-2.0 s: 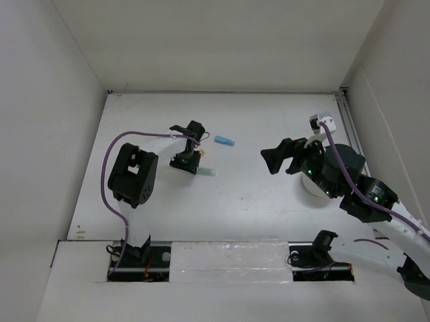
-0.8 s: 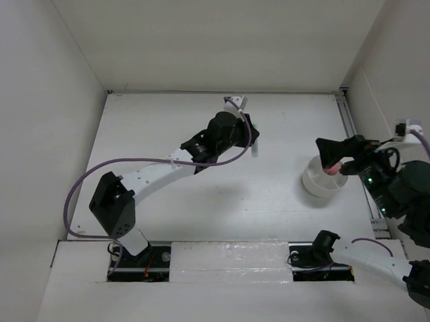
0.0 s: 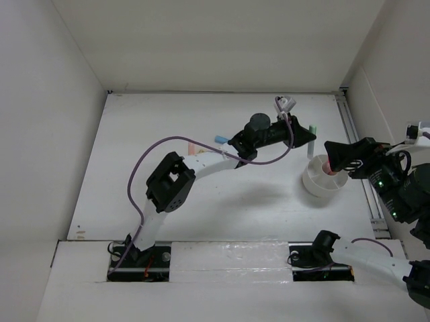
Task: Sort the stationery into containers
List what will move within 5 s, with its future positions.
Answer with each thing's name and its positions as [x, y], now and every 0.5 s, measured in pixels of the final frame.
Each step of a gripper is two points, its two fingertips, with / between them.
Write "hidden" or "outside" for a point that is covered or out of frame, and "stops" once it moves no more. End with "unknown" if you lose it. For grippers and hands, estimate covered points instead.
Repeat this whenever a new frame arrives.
green highlighter: [312, 142] [318, 149] [317, 152] [316, 155] [316, 155] [315, 158] [314, 162] stops
robot's left gripper: [313, 134]/[315, 135] [320, 141]/[321, 143] [319, 145]/[321, 146] [317, 148]/[319, 150] [317, 148]/[319, 150] [317, 149]/[319, 151] [312, 155]/[316, 159] [302, 150]/[315, 159] [229, 119]/[250, 113] [182, 141]/[203, 134] [180, 153]/[198, 149]
robot's right gripper: [327, 140]/[353, 142] [328, 145]/[353, 146] [327, 149]/[351, 148] [325, 150]/[349, 149] [328, 151]/[352, 150] [330, 152]/[353, 151] [330, 152]/[353, 151] [330, 152]/[353, 151] [322, 154]/[345, 152] [306, 157]/[329, 151] [304, 158]/[327, 152]

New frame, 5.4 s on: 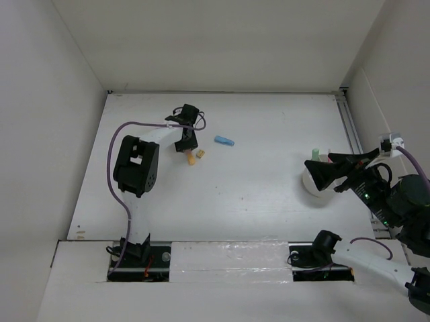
orange highlighter: [189, 154] [186, 151] [229, 127] [295, 140] [313, 150] [319, 156] [319, 158] [320, 160] [319, 161] [318, 163] [316, 165]
robot's left gripper: [185, 151]/[191, 149] [181, 149]/[183, 148] [234, 112]/[237, 112] [298, 132]/[300, 134] [315, 144]/[317, 146] [321, 152]/[322, 155] [321, 151]/[322, 153] [322, 154]/[323, 156] [322, 154]/[323, 157] [320, 158]/[321, 160] [316, 161]/[317, 163]
robot's right gripper: [306, 159]/[328, 153] [307, 159]/[329, 152] [321, 151]/[344, 148] [346, 148]/[369, 148] [349, 152]/[373, 152] [349, 154]/[373, 154] [348, 156]/[373, 156] [350, 157]/[375, 157] [355, 159]/[378, 158] stops

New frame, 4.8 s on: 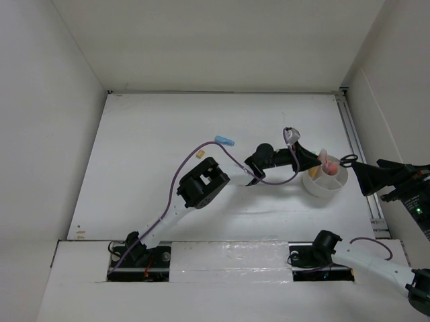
robot's left gripper: [319, 158]/[320, 160] [312, 161]/[315, 166] [303, 154]/[313, 166] [248, 105]/[273, 98] [183, 129]/[204, 116] [212, 139]/[230, 125] [213, 144]/[225, 130] [218, 143]/[224, 136] [219, 143]/[223, 139] stops
robot's right gripper: [354, 160]/[378, 158] [354, 161]/[378, 158] [354, 161]/[378, 158] [340, 155]/[366, 154] [294, 153]/[319, 149] [290, 158]/[313, 152] [289, 164]/[309, 157] [294, 170]/[311, 160] [299, 173]/[314, 162] [310, 176]/[324, 163] [325, 180]/[338, 164]

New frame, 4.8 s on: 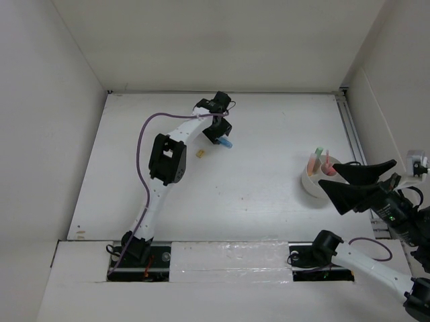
small blue cutter: [224, 142] [222, 144] [219, 150] [221, 145] [225, 141] [232, 143] [236, 147] [238, 149] [241, 149] [259, 152] [289, 159]
robot's left gripper: [218, 144]/[225, 138] [218, 144]/[221, 142] [217, 150]/[220, 148] [218, 153]/[222, 152] [225, 138]/[229, 138] [231, 139]/[236, 139] [235, 143]/[239, 144] [237, 146]/[241, 146] [238, 145]/[242, 146] [218, 134]/[241, 135] [189, 146]/[214, 144]
robot's right gripper: [320, 178]/[333, 164] [328, 182]/[340, 167] [312, 179]/[326, 165] [247, 182]/[262, 171] [241, 176]/[255, 166] [235, 166]/[247, 160] [230, 156]/[241, 151] [232, 152]/[238, 150] [235, 150]/[237, 149] [262, 151]/[265, 151] [304, 165]/[307, 167]

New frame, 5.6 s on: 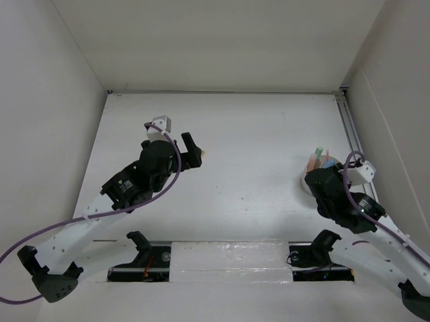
robot's left gripper: [173, 153]/[199, 150] [176, 155]/[202, 151] [183, 158]/[208, 157] [184, 158]/[209, 159] [185, 159]/[210, 159] stops
robot's right gripper: [319, 169]/[321, 172] [328, 172]/[330, 174] [342, 173]/[344, 177] [340, 173]/[342, 176] [336, 171]/[338, 173] [335, 175]/[336, 178] [330, 178]/[332, 181] [332, 178]/[334, 181] [335, 177]/[337, 180] [330, 172]/[331, 175] [323, 172]/[323, 175]

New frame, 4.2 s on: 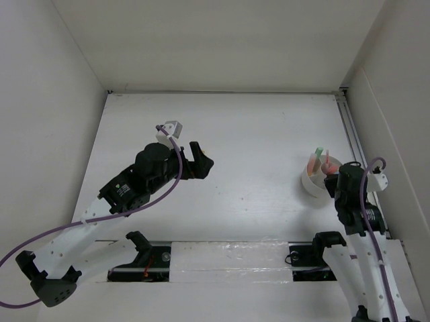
small blue cutter: hidden [328, 172] [327, 176] [325, 180] [322, 184] [318, 181] stops
robot's right gripper: [330, 176]/[332, 179] [322, 171]/[322, 174] [322, 174]/[322, 178] [321, 174]/[320, 177] [317, 182]/[316, 185] [313, 179]/[312, 182] [314, 179]/[313, 182] [315, 179]/[314, 182] [315, 177]/[313, 183] [317, 171]/[312, 186] [322, 142]/[321, 165]

